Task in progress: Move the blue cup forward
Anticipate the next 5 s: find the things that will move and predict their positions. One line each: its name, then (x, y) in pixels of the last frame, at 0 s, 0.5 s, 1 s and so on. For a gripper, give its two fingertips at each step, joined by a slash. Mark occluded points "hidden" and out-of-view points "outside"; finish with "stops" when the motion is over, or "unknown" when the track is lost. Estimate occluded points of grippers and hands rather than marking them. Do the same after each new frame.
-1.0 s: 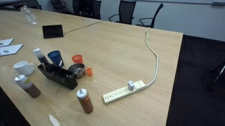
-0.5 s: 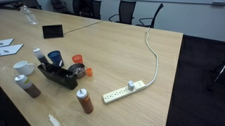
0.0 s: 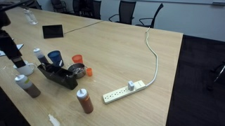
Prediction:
blue plastic cup: (56, 59) (56, 59) (56, 59) (56, 59) (56, 59) (56, 59) (56, 59) (56, 59) (57, 58) (58, 58) (53, 45)
gripper: (23, 66)/(13, 56) (34, 56)/(21, 51) (35, 55)/(22, 51) (40, 49)/(26, 46) (54, 47)/(42, 45) (61, 49)/(49, 48) (65, 53)/(54, 52) (66, 56)/(57, 56) (64, 56)/(60, 56) (62, 55)/(61, 55) (58, 42)/(58, 42)

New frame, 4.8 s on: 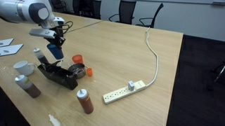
blue plastic cup: (55, 51) (49, 36) (24, 27) (4, 42) (9, 74) (26, 87) (42, 87) (43, 90) (41, 95) (44, 99) (45, 101)
gripper: (60, 49)/(59, 49) (56, 33)/(55, 32) (32, 23)/(31, 23) (1, 38)/(1, 37) outside (19, 89)/(20, 88) (43, 92)/(43, 91) (47, 91)/(46, 90) (43, 101)/(43, 100) (48, 102)/(47, 100) (54, 101)/(48, 93)

